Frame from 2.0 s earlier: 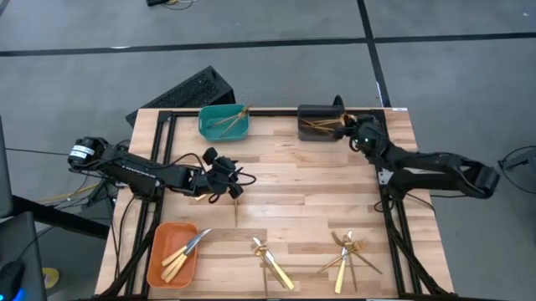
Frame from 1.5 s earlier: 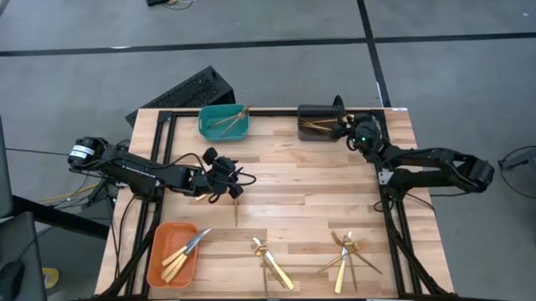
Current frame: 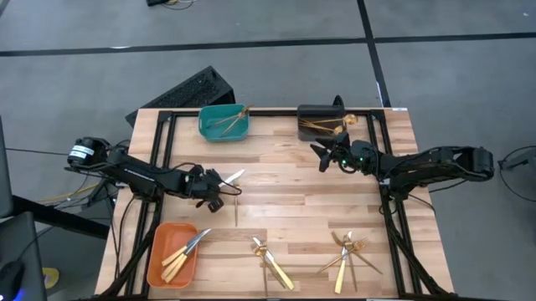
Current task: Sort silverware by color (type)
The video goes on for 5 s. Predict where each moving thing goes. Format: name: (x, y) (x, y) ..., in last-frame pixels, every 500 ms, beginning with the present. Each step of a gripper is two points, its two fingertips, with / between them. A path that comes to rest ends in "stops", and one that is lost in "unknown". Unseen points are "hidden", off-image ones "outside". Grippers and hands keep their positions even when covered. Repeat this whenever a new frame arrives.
knife with cream handle: (222, 184) (224, 181) (223, 163) (222, 166) (221, 167) (218, 168) (208, 171) (203, 172) stops
robot's left gripper: (218, 186)/(219, 189) (221, 184)/(222, 185) (231, 182)/(231, 182) (223, 162)/(224, 167) (219, 151)/(220, 157) (220, 156)/(221, 160) (206, 159)/(208, 163) (195, 164)/(196, 168) (199, 165)/(200, 174) (195, 164)/(195, 173) (194, 168)/(194, 173)
robot's right gripper: (310, 145)/(315, 140) (305, 153)/(309, 148) (277, 168)/(280, 162) (270, 171)/(273, 164) (272, 170)/(275, 163) (272, 171)/(275, 163) stops

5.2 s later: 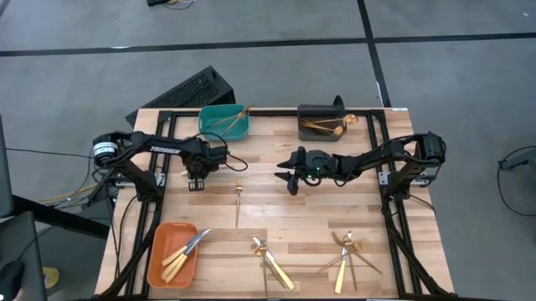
knife with cream handle: (204, 171) (216, 177) (228, 183) (240, 190) (243, 187) (247, 185) (247, 191) (245, 193) (232, 205) (206, 234) (193, 247)
robot's left gripper: (194, 173)/(194, 175) (208, 169)/(208, 170) (235, 185)/(235, 187) (237, 196)/(237, 198) (237, 195)/(237, 197) (235, 189)/(236, 191) (238, 197)/(238, 199) (233, 196)/(233, 200) (210, 173)/(212, 179) (206, 168)/(209, 173) (205, 164)/(208, 169)
robot's right gripper: (274, 174)/(277, 166) (273, 174)/(275, 166) (268, 184)/(268, 175) (261, 188)/(261, 178) (261, 181)/(261, 177) (262, 190)/(264, 180) (260, 186)/(261, 177) (260, 185)/(260, 184) (250, 191)/(250, 190) (214, 219)/(214, 219) (203, 224)/(203, 223)

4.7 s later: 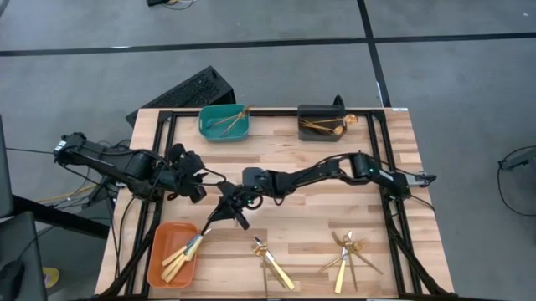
gold fork: (238, 203) (238, 203) (238, 203) (238, 203) (238, 203) (238, 203) (239, 197) (239, 169) (234, 126) (230, 116) (230, 119)
robot's left gripper: (205, 166)/(208, 172) (205, 164)/(208, 169) (205, 165)/(208, 170) (216, 176)/(220, 180) (233, 187)/(237, 191) (237, 191)/(241, 194) (237, 196)/(237, 197) (245, 167)/(245, 167) (243, 115)/(243, 115) (238, 112)/(238, 113) (238, 110)/(240, 114)
robot's right gripper: (209, 221)/(209, 220) (203, 227)/(201, 223) (204, 221)/(201, 211) (236, 194)/(235, 187) (270, 168)/(271, 162) (280, 167)/(282, 162) (282, 168)/(283, 163) (296, 162)/(297, 157) (300, 171)/(301, 165) stops

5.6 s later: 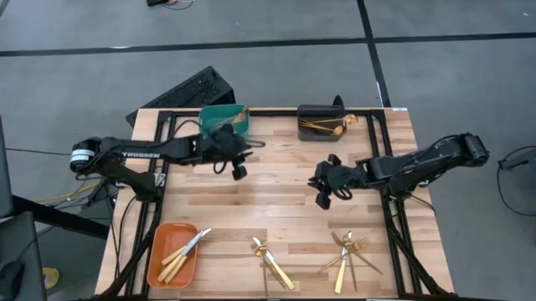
gold fork: (356, 253) (356, 253) (356, 253) (354, 252) (353, 251) (332, 204) (298, 183) (285, 181) (280, 180) (276, 179) (276, 179)
gold fork: (351, 263) (351, 263) (351, 263) (351, 262) (350, 262) (346, 253) stops
robot's left gripper: (251, 148)/(252, 152) (252, 155)/(254, 159) (251, 162)/(252, 166) (250, 165)/(251, 168) (250, 164)/(251, 168) (249, 163)/(250, 167) (260, 174)/(261, 178) (271, 177)/(271, 187) (276, 173)/(277, 183) (277, 179)/(277, 181) (277, 182)/(277, 182)
robot's right gripper: (307, 184)/(309, 181) (332, 209)/(334, 207) (342, 234)/(346, 229) (336, 247)/(340, 240) (333, 238)/(334, 237) (318, 195)/(318, 194) (292, 177)/(292, 176) (283, 180)/(283, 179) (275, 180)/(275, 179) stops

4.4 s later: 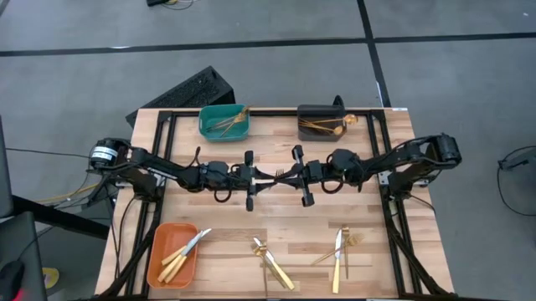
gold fork: (276, 179) (276, 179) (276, 177) (281, 165) (289, 144) (291, 140) (293, 142) (293, 141) (289, 142) (284, 147) (279, 152)
robot's left gripper: (276, 178)/(277, 182) (277, 181)/(277, 182) (277, 181)/(277, 181) (261, 181)/(261, 181) (218, 209)/(218, 209) (218, 202)/(218, 202) (218, 200)/(218, 200) (219, 190)/(219, 190) (218, 186)/(218, 186) (219, 188)/(219, 188) (222, 184)/(222, 184)
robot's right gripper: (275, 179)/(275, 178) (275, 180)/(275, 178) (274, 177)/(274, 174) (274, 174)/(274, 171) (279, 163)/(279, 161) (281, 158)/(282, 155) (284, 152)/(285, 150) (290, 143)/(292, 142) (289, 145)/(293, 143) (290, 148)/(295, 145) (288, 156)/(288, 156)

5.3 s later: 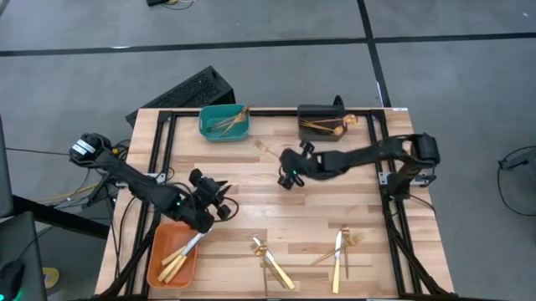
gold fork: (276, 156) (273, 158) (270, 160) (267, 162) (265, 169) (263, 176) (262, 182) (264, 182) (266, 176) (268, 170) (270, 166)
robot's left gripper: (228, 181)/(230, 184) (239, 159)/(245, 165) (248, 156)/(252, 162) (252, 153)/(253, 153) (260, 174)/(260, 174) (258, 175)/(258, 175) (260, 175)/(260, 175) (263, 178)/(263, 178) (260, 160)/(262, 168) (267, 162)/(268, 170) (263, 156)/(263, 157)
robot's right gripper: (283, 162)/(284, 161) (276, 165)/(277, 164) (276, 164)/(277, 162) (275, 166)/(276, 164) (262, 186)/(264, 178) (262, 180)/(264, 173) (261, 179)/(264, 169) (261, 177)/(261, 176) (268, 150)/(268, 149) (270, 159)/(270, 158) (270, 161)/(270, 158)

